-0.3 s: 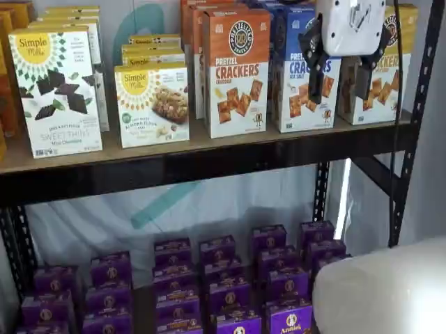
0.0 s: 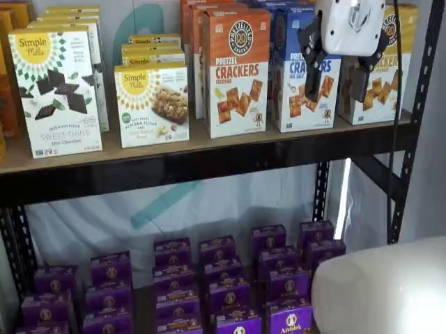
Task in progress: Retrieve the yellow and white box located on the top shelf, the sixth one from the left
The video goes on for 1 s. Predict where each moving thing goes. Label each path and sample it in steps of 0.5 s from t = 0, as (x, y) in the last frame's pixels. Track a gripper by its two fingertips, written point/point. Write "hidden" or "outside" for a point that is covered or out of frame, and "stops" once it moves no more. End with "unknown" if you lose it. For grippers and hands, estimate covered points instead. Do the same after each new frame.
robot gripper: (311, 99)/(358, 100) (320, 99)/(366, 95) (340, 77)/(383, 74)

